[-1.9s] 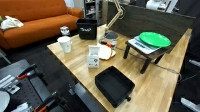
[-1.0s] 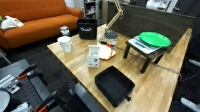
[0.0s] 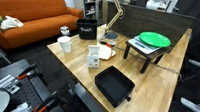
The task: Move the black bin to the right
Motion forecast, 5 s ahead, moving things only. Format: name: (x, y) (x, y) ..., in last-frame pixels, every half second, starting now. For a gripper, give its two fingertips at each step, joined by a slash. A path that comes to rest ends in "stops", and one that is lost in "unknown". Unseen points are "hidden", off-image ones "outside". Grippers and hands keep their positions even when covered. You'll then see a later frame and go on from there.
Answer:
robot gripper: outside (81, 4)/(73, 0) (85, 5)/(76, 2) (87, 7)/(79, 4) (88, 10)/(83, 8) (89, 15)/(86, 11) (90, 18)/(88, 13) (90, 19)/(88, 15) (90, 22)/(89, 17) (90, 26)/(89, 21) (90, 26)/(89, 24)

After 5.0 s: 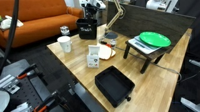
black trash bin: (87, 29) (87, 28) (86, 25) (87, 27) (88, 30) (89, 32) (91, 32) (92, 31) (92, 31) (90, 31) (89, 32)
robot gripper: (90, 26)/(89, 24) (90, 23)/(90, 21) (90, 19)/(90, 17) (92, 21)/(91, 20) (93, 24)/(92, 22) (94, 25)/(93, 24) (96, 25)/(95, 24) (99, 24)/(98, 23) (99, 24)/(97, 23) (98, 23)/(95, 22) (100, 22)/(92, 21)

